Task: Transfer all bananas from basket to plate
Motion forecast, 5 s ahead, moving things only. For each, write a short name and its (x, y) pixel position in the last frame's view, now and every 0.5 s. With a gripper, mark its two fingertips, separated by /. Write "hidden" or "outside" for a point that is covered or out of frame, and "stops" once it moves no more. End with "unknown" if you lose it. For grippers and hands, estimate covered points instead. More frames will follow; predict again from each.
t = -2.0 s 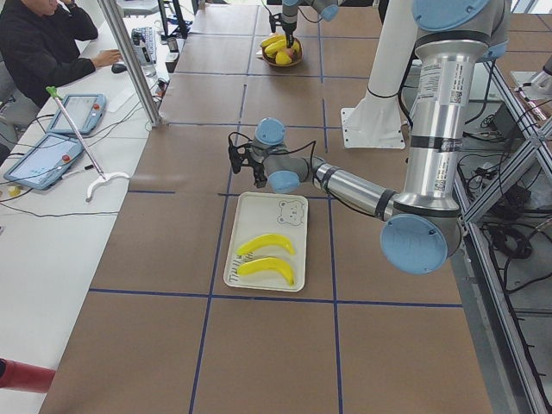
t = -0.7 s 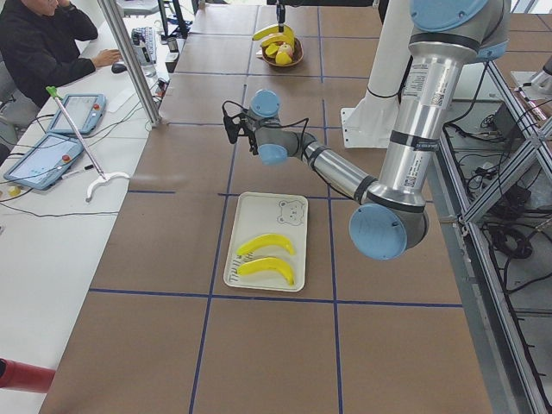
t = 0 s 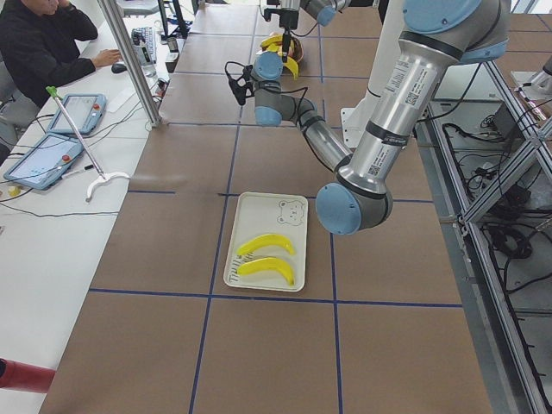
yellow banana: (283, 61) (292, 70) (296, 74) (296, 75) (297, 75) (288, 86) (276, 99) (264, 113) (266, 164) (268, 205) (270, 218)
robot's left gripper: (259, 104)/(249, 83) (274, 90)/(264, 69) (280, 85)/(271, 66) (285, 84)/(276, 66) (286, 84)/(279, 67) (285, 79)/(282, 72) (283, 81)/(280, 74) (265, 118)/(262, 111) (257, 182)/(255, 175) (260, 210)/(259, 203) (262, 224)/(261, 217)
robot's right gripper: (283, 62)/(283, 62) (292, 73)/(293, 73) (296, 75)/(296, 76) (297, 76)/(297, 76) (298, 75)/(298, 76) (297, 74)/(297, 75) (297, 68)/(296, 71) (292, 60)/(292, 62) (287, 55)/(288, 57) stops

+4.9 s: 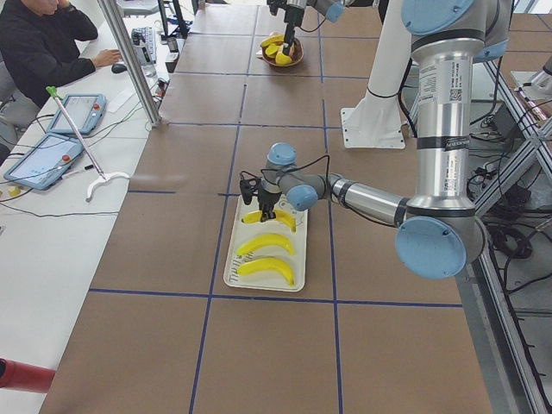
yellow banana: (277, 41) (277, 41) (277, 41) (277, 41) (277, 41) (277, 41) (277, 40) (277, 37) (274, 38) (266, 45) (257, 52)
robot's left gripper: (263, 221)/(261, 215) (263, 227)/(258, 210) (261, 212)/(257, 192) (259, 202)/(255, 182) (259, 200)/(255, 180) (258, 199)/(254, 179) (258, 199)/(254, 178) (259, 199)/(254, 178) (259, 199)/(254, 178) (256, 179)/(251, 159) (258, 136)/(251, 115)
robot's right gripper: (284, 54)/(285, 56) (277, 51)/(280, 51) (279, 45)/(280, 40) (285, 34)/(284, 28) (290, 36)/(289, 31) (289, 39)/(289, 34) (286, 42)/(286, 36) (285, 41)/(285, 38) (282, 26)/(283, 25) (271, 25)/(271, 25) (264, 48)/(265, 49)

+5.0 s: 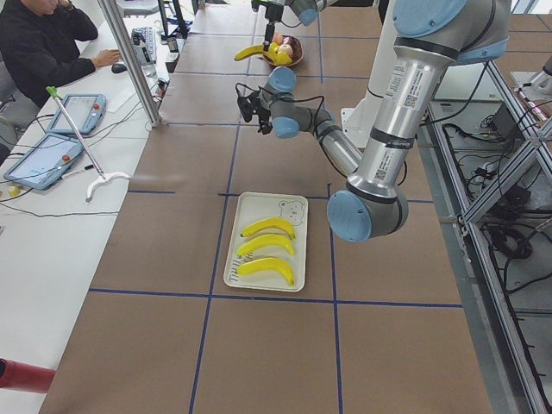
yellow banana: (256, 53) hidden hidden (273, 89) (273, 89) (272, 91) (267, 104) (263, 146) (258, 188) (261, 198) (264, 203)
robot's left gripper: (259, 132)/(251, 111) (267, 104)/(259, 83) (272, 96)/(264, 75) (276, 97)/(269, 77) (274, 92)/(271, 82) (273, 91)/(271, 84) (266, 107)/(264, 100) (254, 156)/(253, 149) (252, 195)/(250, 188) (254, 206)/(252, 199) (260, 206)/(258, 200)
robot's right gripper: (265, 51)/(265, 52) (277, 75)/(278, 75) (288, 87)/(288, 87) (289, 86)/(289, 86) (290, 86)/(289, 86) (292, 81)/(291, 82) (293, 74)/(292, 75) (291, 68)/(290, 69) stops

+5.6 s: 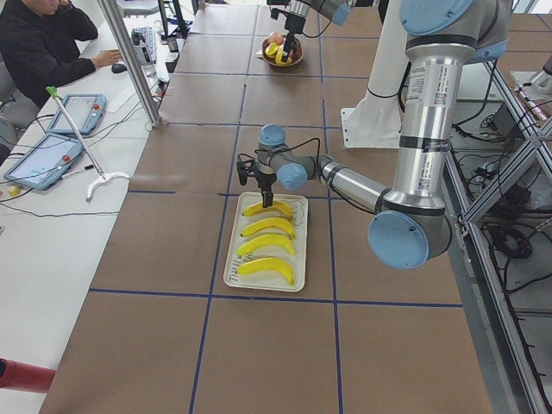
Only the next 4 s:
robot's left gripper: (265, 206)/(261, 189) (253, 197)/(251, 176) (233, 226)/(239, 204) (244, 272)/(251, 244) (252, 297)/(257, 267) stops
robot's right gripper: (282, 62)/(283, 61) (269, 46)/(269, 41) (265, 27)/(262, 20) (269, 3)/outside outside outside outside outside outside

